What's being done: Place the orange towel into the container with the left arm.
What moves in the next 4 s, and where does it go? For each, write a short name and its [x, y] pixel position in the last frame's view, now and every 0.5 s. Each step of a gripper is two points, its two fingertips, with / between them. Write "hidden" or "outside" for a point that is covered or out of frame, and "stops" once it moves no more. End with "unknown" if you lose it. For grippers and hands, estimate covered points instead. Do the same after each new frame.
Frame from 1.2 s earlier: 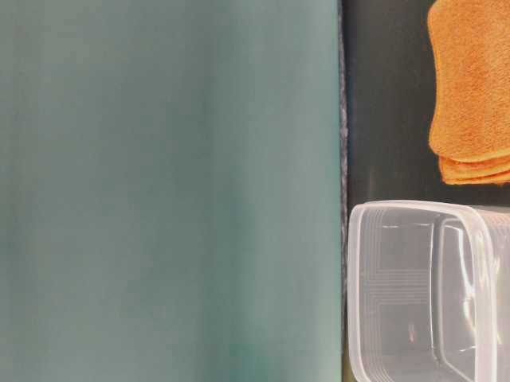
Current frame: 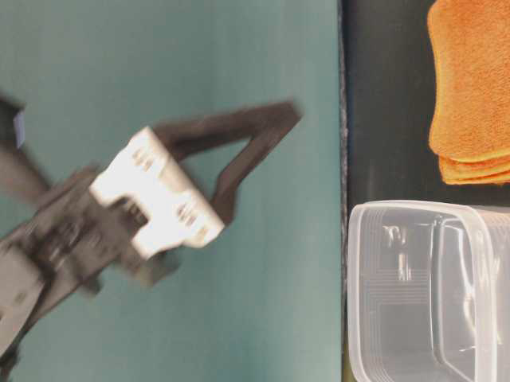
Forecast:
orange towel: [473, 88] [474, 88] [480, 88] [374, 103] [297, 230] [331, 304] [357, 302] [398, 302] [438, 301]
robot gripper: [298, 111]/[293, 107] [455, 44]/[447, 47] [508, 62]/[508, 64] [370, 92]/[367, 91] [265, 249]/[261, 247] [301, 337]/[296, 336] outside outside outside

